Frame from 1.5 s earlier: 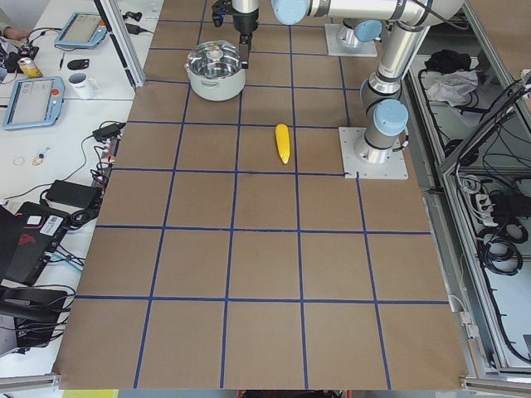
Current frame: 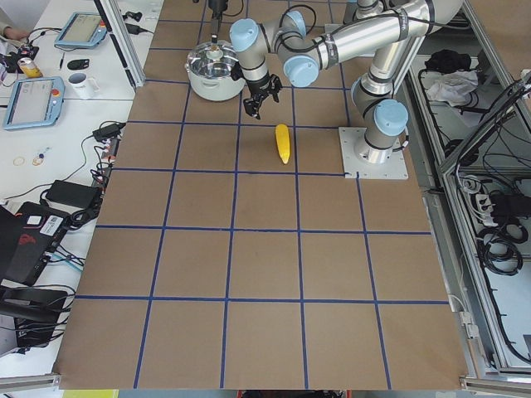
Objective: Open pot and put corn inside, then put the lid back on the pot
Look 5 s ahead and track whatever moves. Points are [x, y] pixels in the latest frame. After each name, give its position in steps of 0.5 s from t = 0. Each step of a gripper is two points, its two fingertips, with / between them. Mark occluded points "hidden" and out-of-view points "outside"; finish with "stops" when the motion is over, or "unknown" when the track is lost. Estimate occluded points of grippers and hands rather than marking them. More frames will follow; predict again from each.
yellow corn cob: [283, 143] [283, 143] [283, 143] [283, 143] [283, 143] [283, 143] [284, 143] [284, 144] [278, 142] [263, 137] [247, 127]
glass pot lid: [215, 59] [215, 59] [215, 58] [216, 56] [236, 26] [254, 0] [257, 0] [260, 0] stops
right gripper: [258, 119]/[277, 102] [260, 126]/[281, 112] [262, 133]/[285, 122] [264, 140]/[289, 131] [268, 143]/[292, 136] [272, 147]/[294, 140] [274, 146]/[293, 140] [276, 145]/[291, 141] [271, 143]/[284, 139] [257, 137]/[267, 132] [243, 128]/[250, 122]
left gripper: [213, 44]/[215, 36] [212, 47]/[214, 40] [211, 51]/[213, 44] [210, 54]/[212, 47] outside outside outside outside outside outside outside

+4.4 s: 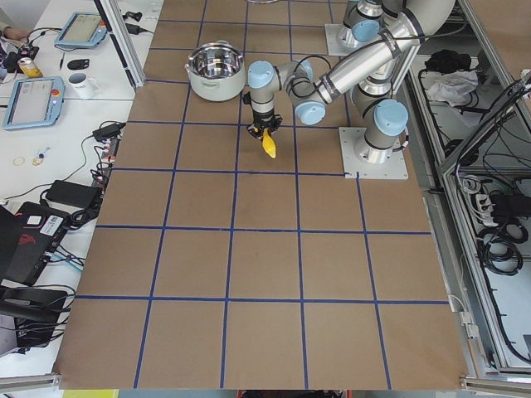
yellow corn cob: [266, 139] [250, 129] [235, 112] [222, 89] [217, 77] [213, 64] [211, 57] [212, 59] [207, 56] [212, 69] [213, 73]
right gripper: [261, 139]/[271, 134] [246, 130]/[254, 124] [233, 115]/[238, 107] [220, 93]/[224, 85] [216, 80]/[218, 72] [212, 68]/[213, 60] [210, 61]/[210, 53] [211, 63]/[211, 54] [206, 61]/[207, 52] [208, 64]/[209, 53] [212, 59]/[212, 48]

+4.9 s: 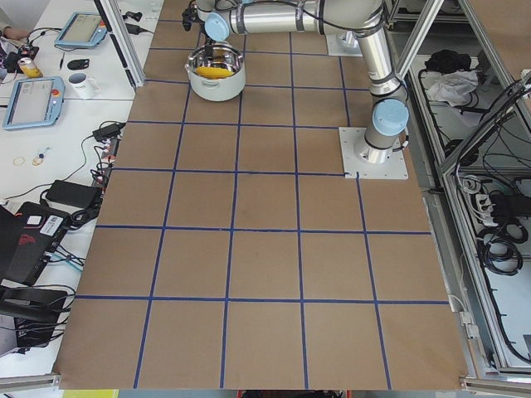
glass pot lid: hidden hidden [254, 0] [240, 20] [222, 45] [218, 52] [216, 55] [214, 58] stops
right gripper: [209, 60]/[210, 49] [219, 55]/[220, 45] [229, 51]/[230, 41] [238, 50]/[238, 40] [245, 51]/[245, 41] stops
left gripper: outside outside outside outside [216, 44]/[217, 37] [214, 47]/[216, 40] [212, 50]/[214, 43] [210, 53]/[212, 46] stops

